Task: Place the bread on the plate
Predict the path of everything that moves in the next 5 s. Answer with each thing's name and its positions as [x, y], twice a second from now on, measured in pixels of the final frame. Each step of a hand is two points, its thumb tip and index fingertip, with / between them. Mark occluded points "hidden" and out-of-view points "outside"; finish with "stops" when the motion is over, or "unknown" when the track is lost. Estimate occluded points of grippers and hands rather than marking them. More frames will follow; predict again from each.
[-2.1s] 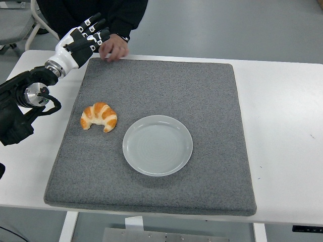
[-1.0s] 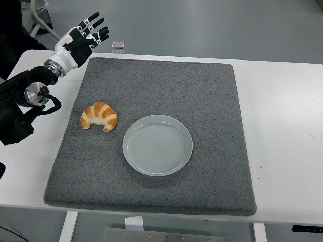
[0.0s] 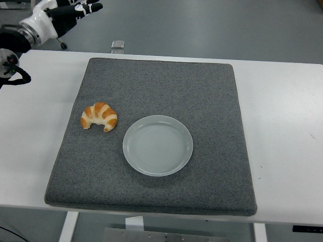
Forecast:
croissant: [99, 116] [99, 116] [99, 116] [99, 116] [99, 116] [99, 116] [99, 116] [100, 115] [99, 101] [71, 58] [48, 27]
white and black robot hand: [102, 6]/[99, 0] [100, 38]/[107, 16] [90, 87]/[107, 48] [90, 115]/[108, 79] [95, 123]/[113, 87] [97, 133]/[116, 99] [102, 130]/[119, 100] [105, 124]/[116, 109] [104, 109]/[114, 95] [78, 66]/[84, 49] [57, 33]/[60, 15]

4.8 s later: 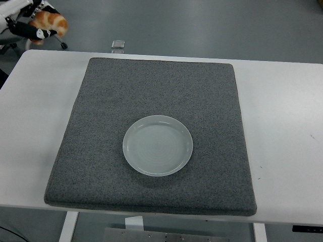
croissant: [48, 27] hidden [175, 76] [169, 107] [166, 136] [166, 141] [163, 141] [160, 139] [159, 138] stops
white and black robot hand: [57, 33]/[60, 15] outside [177, 88]/[195, 71] [170, 117]/[188, 104] [167, 144]/[183, 133] [167, 150]/[182, 139] [165, 149]/[179, 137] [161, 149]/[178, 129] [155, 146]/[178, 112] [154, 104]/[170, 58] [123, 30]/[122, 11]

